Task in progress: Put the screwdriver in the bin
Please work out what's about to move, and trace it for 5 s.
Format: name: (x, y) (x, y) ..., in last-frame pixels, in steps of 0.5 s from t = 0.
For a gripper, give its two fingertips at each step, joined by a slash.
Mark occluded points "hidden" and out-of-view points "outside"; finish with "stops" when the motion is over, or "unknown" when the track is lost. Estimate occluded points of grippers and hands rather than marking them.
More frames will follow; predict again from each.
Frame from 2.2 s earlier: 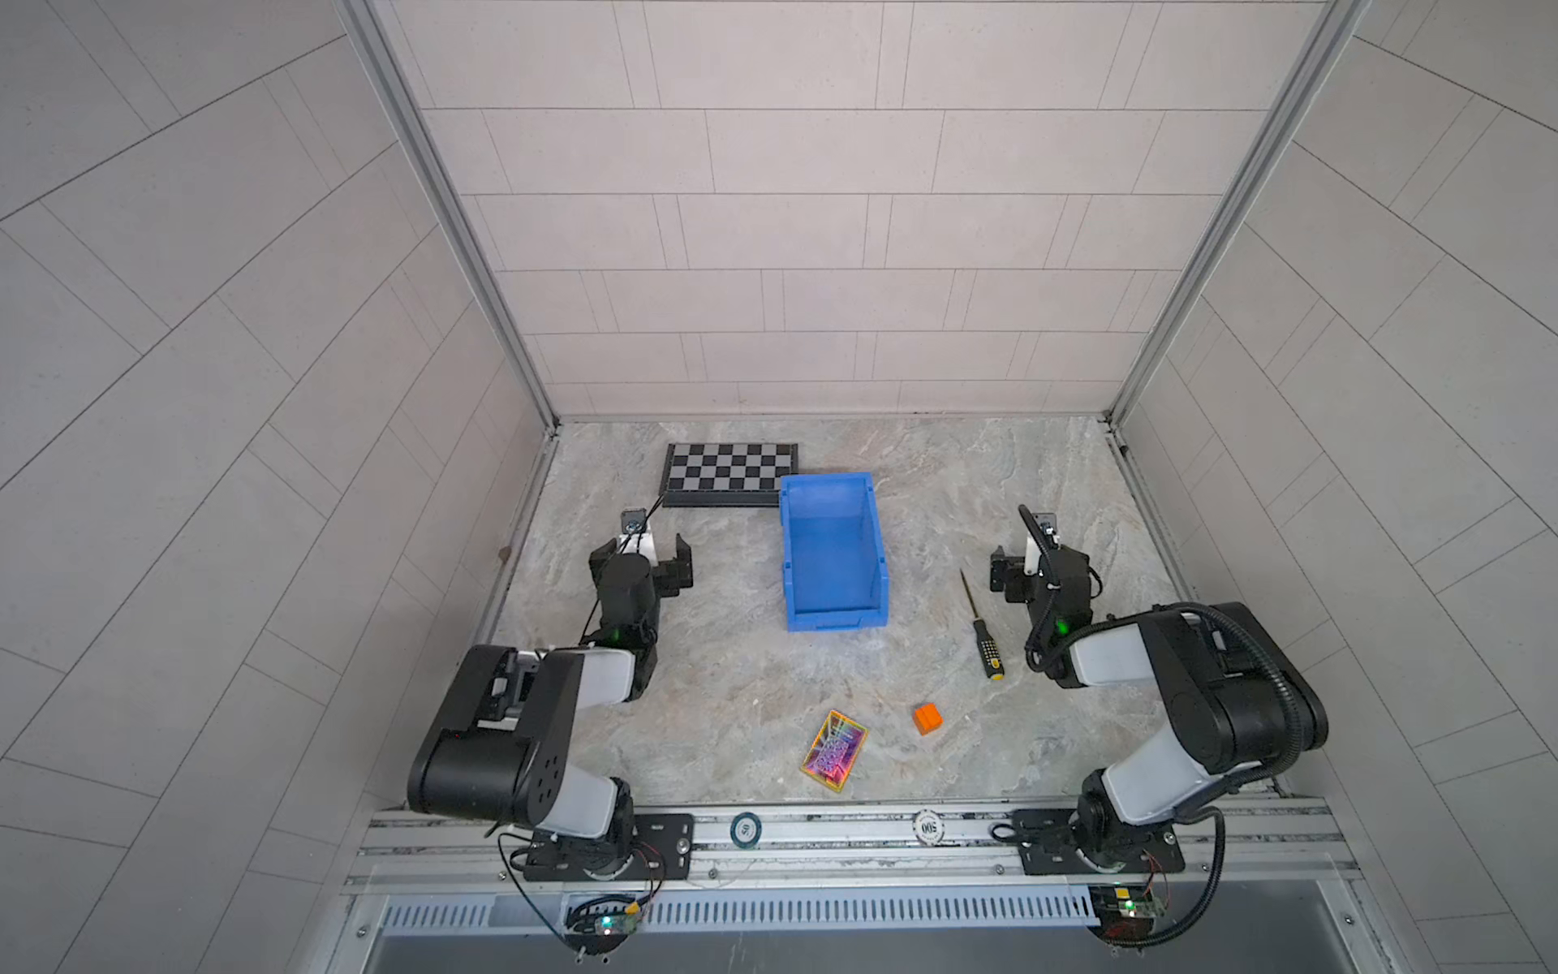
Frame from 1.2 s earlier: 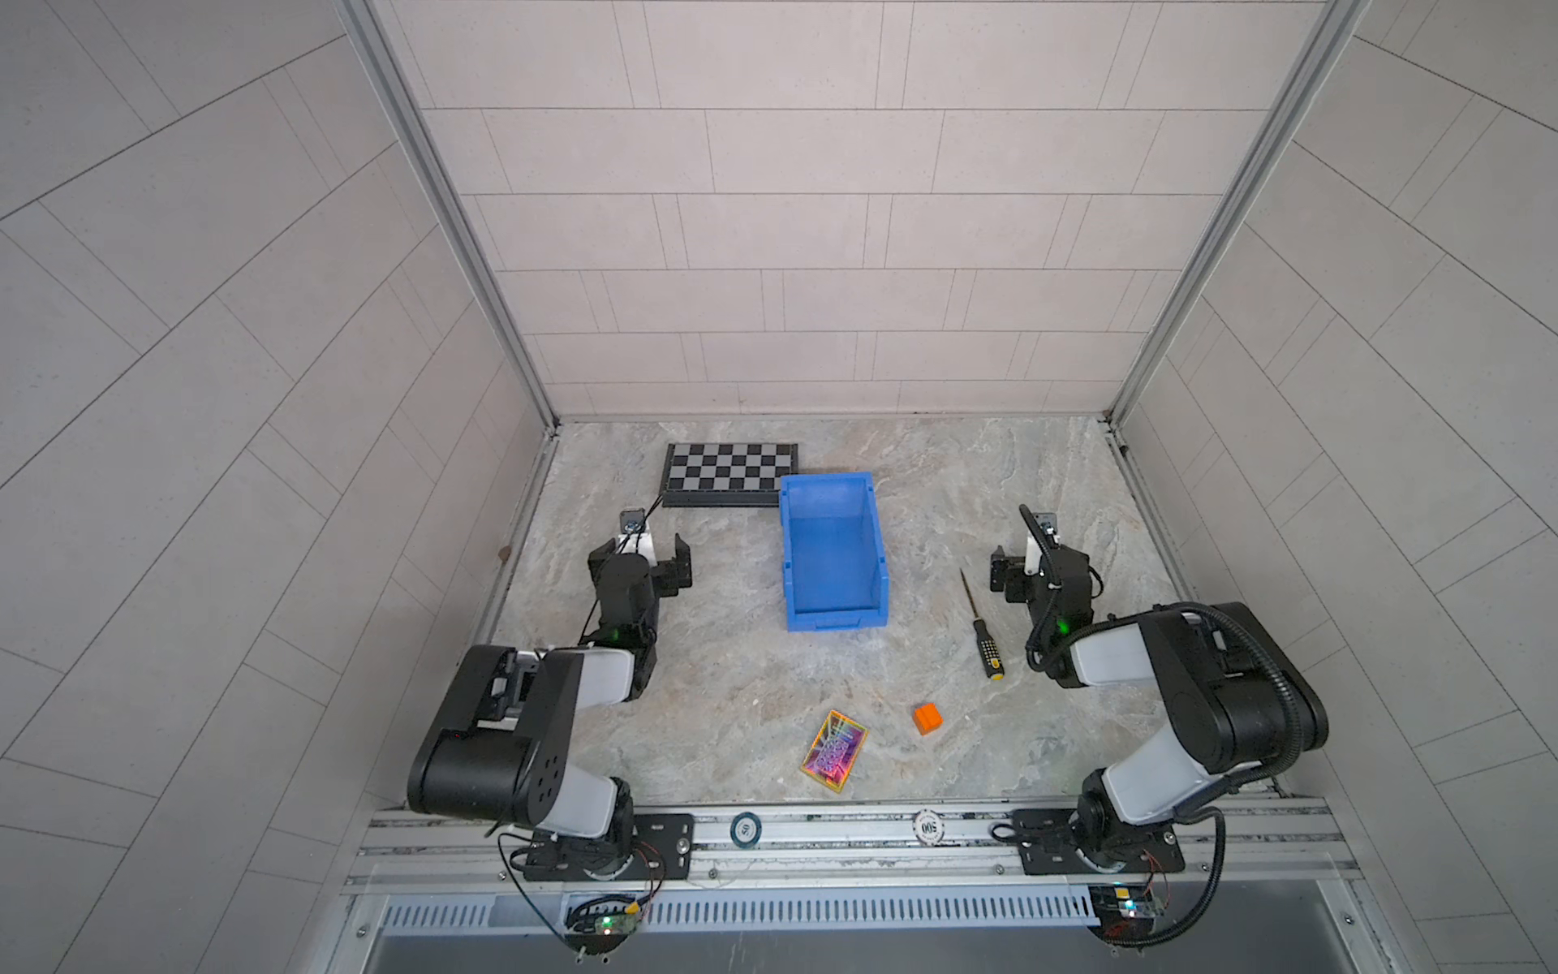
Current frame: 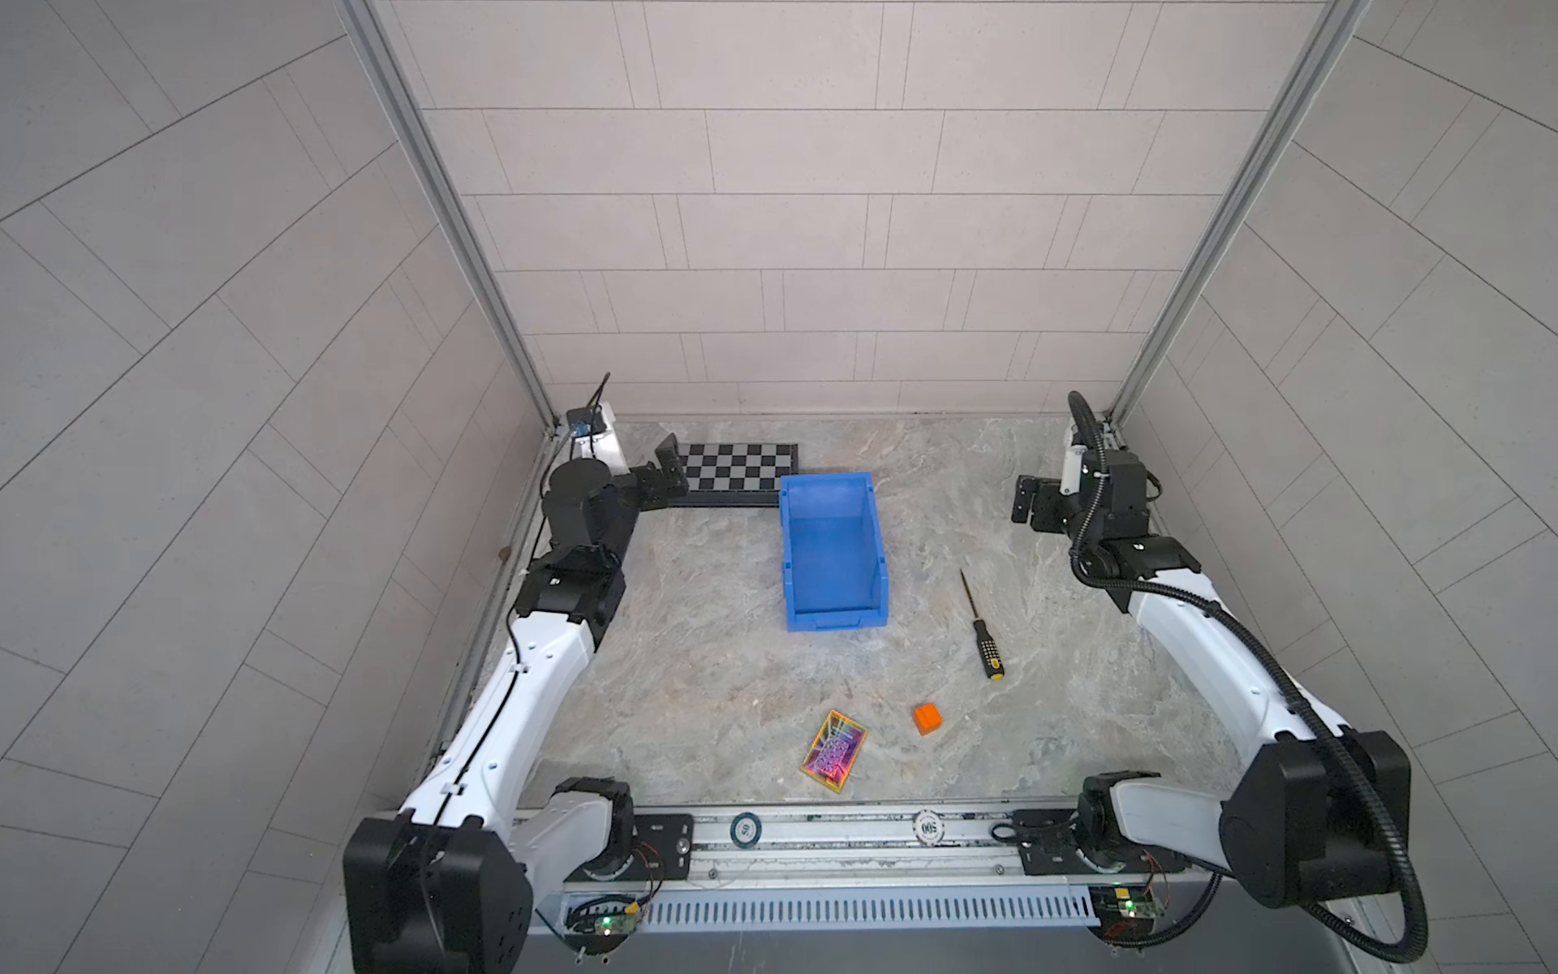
black and yellow screwdriver: (981, 628) (981, 628) (981, 628) (981, 628) (983, 627) (954, 570) (898, 536) (825, 533) (825, 543) stops
left gripper: (592, 441)/(672, 436) (648, 468)/(701, 468) (652, 469)/(705, 469) (650, 468)/(702, 468) (642, 468)/(695, 468) (634, 469)/(688, 469) (634, 470)/(687, 470) (640, 470)/(694, 470) (650, 470)/(704, 470) stops
right gripper: (1015, 516)/(1022, 480) (971, 611)/(969, 580) (971, 651)/(996, 632) (972, 654)/(1001, 645) (977, 651)/(999, 645) (951, 599)/(970, 593) (897, 566)/(915, 558) (825, 560)/(842, 550) (823, 570)/(840, 560) stops

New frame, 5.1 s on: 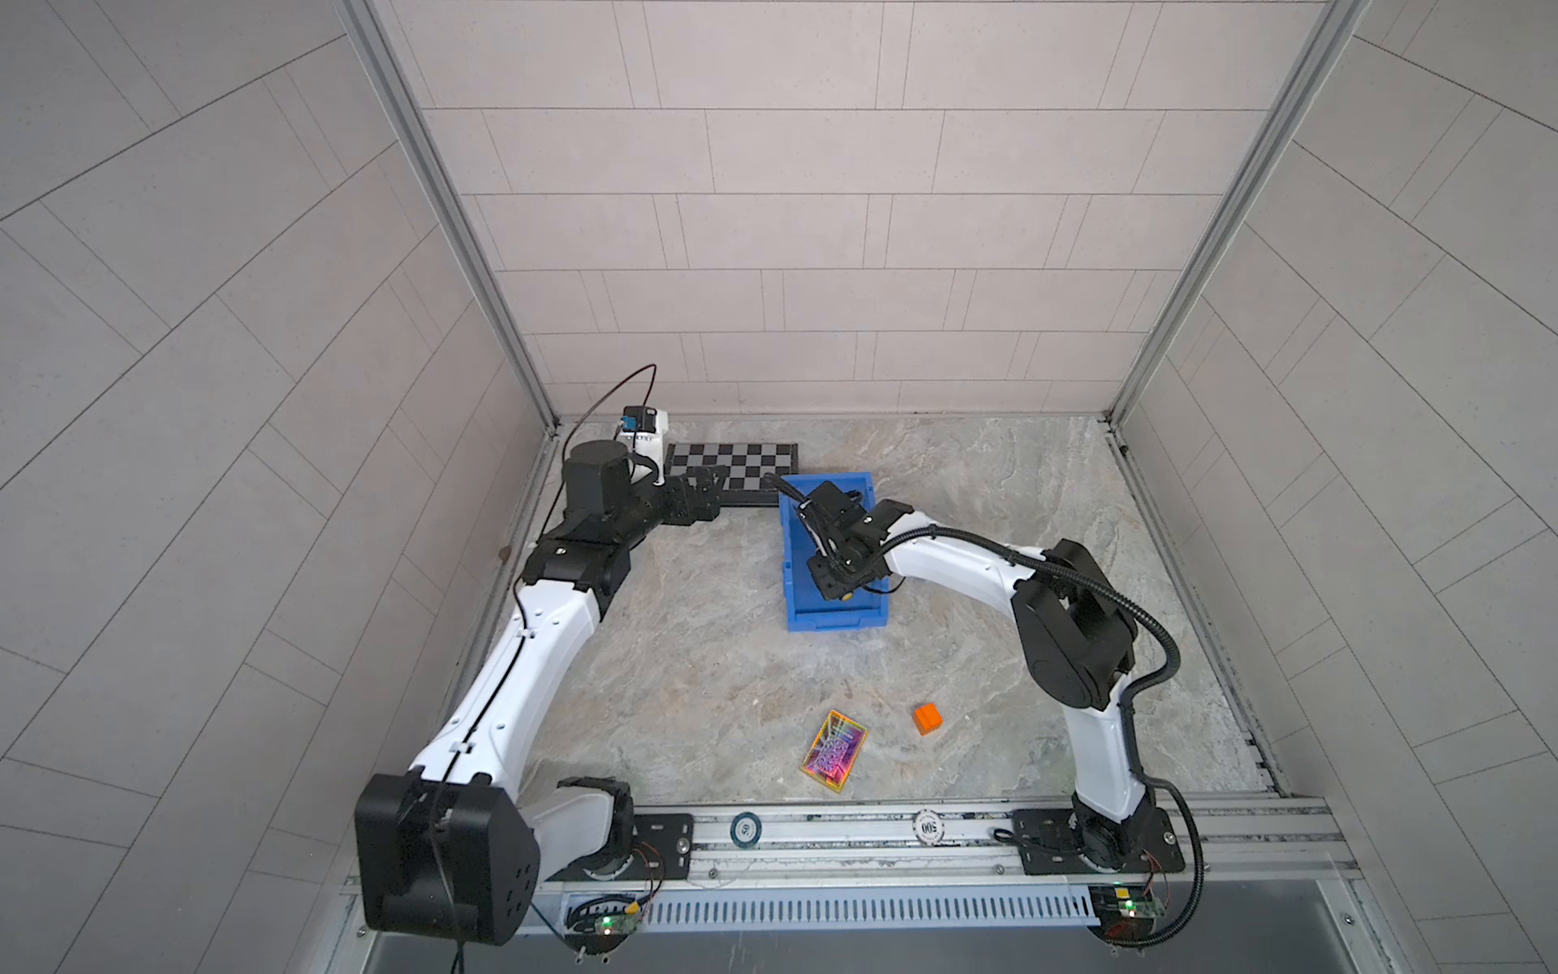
left gripper: (660, 475)/(711, 477) (660, 475)/(711, 477) (660, 475)/(711, 477) (660, 475)/(711, 477) (663, 478)/(714, 479) (654, 489)/(709, 489) (633, 493)/(698, 493) (599, 508)/(678, 503) (571, 543)/(646, 526) (581, 554)/(650, 539) (595, 547)/(663, 536)
right gripper: (820, 575)/(837, 565) (819, 576)/(836, 566) (817, 579)/(836, 569) (811, 581)/(840, 571) (814, 555)/(844, 541) (887, 529)/(902, 502) (970, 531)/(976, 494) (1021, 544)/(1023, 501) (1022, 575)/(1030, 533) (1011, 584)/(1019, 548) (1005, 589)/(1012, 555)

